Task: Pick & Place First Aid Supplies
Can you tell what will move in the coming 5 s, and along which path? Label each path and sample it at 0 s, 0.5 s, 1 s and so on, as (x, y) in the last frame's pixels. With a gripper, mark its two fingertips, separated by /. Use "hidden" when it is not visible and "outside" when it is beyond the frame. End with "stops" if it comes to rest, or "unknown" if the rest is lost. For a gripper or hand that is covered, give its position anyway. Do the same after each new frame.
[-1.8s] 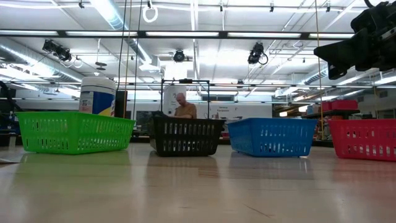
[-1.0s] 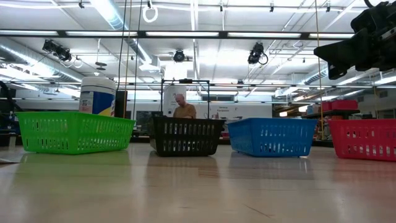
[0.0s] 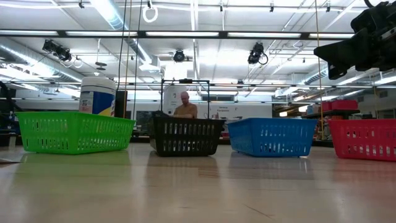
flat white bandage packet with green print: hidden hidden (77, 68) (107, 85) (113, 81) (100, 97) (97, 100) (94, 103) hidden hidden hidden
robot's left gripper: outside outside (91, 72)/(62, 74) (118, 88)/(102, 87) (120, 80)/(116, 78) (96, 99)/(96, 98) (93, 106)/(97, 106) (96, 106)/(102, 107) (95, 106)/(102, 107) (78, 89)/(65, 83) (41, 71)/outside

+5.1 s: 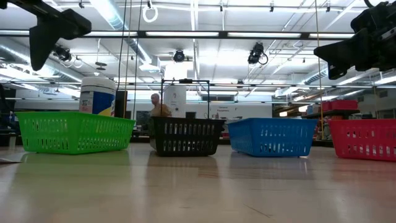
flat white gauze packet: (4, 161) (4, 161) (4, 161) (4, 161) (4, 161) (4, 161) (5, 159) (5, 152) (4, 140) (21, 107) (104, 84)
robot's left gripper: (35, 70)/outside (36, 94)/outside (22, 116)/outside (13, 143)/outside (18, 154)/outside (25, 158)/outside (8, 160)/outside outside outside (29, 114)/outside (115, 94)/(95, 82)

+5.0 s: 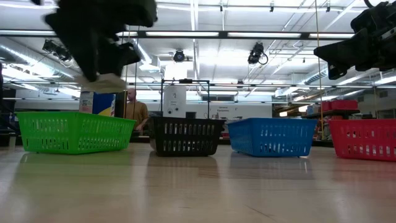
flat white gauze packet: (101, 84) (133, 91) (164, 97) (183, 109) (182, 116) hidden hidden hidden hidden hidden hidden
robot's left gripper: (111, 94)/(89, 82) (162, 92)/(159, 81) (184, 94)/(187, 86) (180, 115)/(185, 110) (179, 121)/(183, 117) (177, 122)/(183, 116) (166, 103)/(167, 93) (118, 82)/(96, 67) (43, 70)/(30, 48) outside outside

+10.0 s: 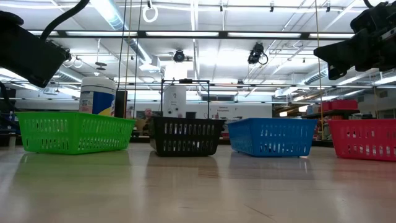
flat white bandage packet: hidden hidden (26, 96) (45, 91) (63, 87) (73, 90) (71, 103) hidden hidden hidden hidden
robot's left gripper: outside outside (71, 93)/(70, 82) (110, 74)/(112, 69) (106, 71)/(111, 67) (87, 98)/(95, 98) (87, 105)/(95, 106) (86, 105)/(99, 107) (87, 79)/(102, 80) (75, 78)/(88, 79) (38, 73)/(39, 69)

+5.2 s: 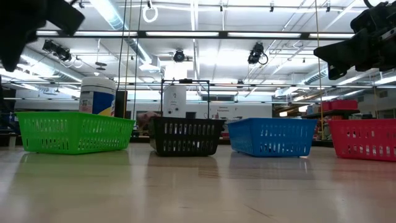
robot's left gripper: (10, 71)/(7, 67) outside outside outside outside outside outside outside stops

